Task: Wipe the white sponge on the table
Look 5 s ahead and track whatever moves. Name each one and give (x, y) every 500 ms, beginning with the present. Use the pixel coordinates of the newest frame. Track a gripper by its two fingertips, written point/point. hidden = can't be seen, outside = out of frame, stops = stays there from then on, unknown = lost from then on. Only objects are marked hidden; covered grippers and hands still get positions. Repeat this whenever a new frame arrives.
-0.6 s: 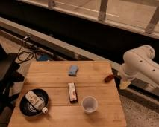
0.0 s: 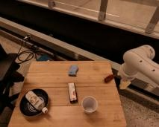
robot's right gripper: (123, 90)/(119, 75) (123, 90)/(119, 75) (123, 90)/(119, 75) (123, 90)/(119, 75) (119, 88)/(115, 74) (116, 86)/(112, 72) (110, 82)/(107, 69) (103, 77)/(99, 64) (97, 74)/(93, 61) (96, 72)/(92, 60) (91, 70)/(87, 58)

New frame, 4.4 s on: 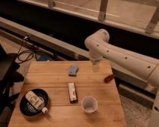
robot's right gripper: (96, 72)/(92, 60) (91, 70)/(87, 58) (88, 69)/(84, 57) (85, 68)/(81, 57) (83, 70)/(81, 58) (81, 70)/(79, 59) (79, 70)/(77, 59) (77, 69)/(76, 58) (77, 69)/(75, 58) (76, 69)/(75, 59) (73, 69)/(72, 59)

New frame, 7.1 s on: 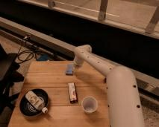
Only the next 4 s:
pale blue sponge: (70, 70) (68, 70) (68, 71) (68, 71) (68, 71) (69, 71) (69, 72) (69, 72) (68, 73)
robot's right gripper: (74, 74)/(74, 68) (73, 76)/(74, 65) (67, 75)/(67, 63) (65, 77)/(64, 64) (71, 73)/(71, 62) (70, 76)/(70, 66) (69, 77)/(69, 68) (69, 73)/(69, 71) (69, 73)/(69, 72)

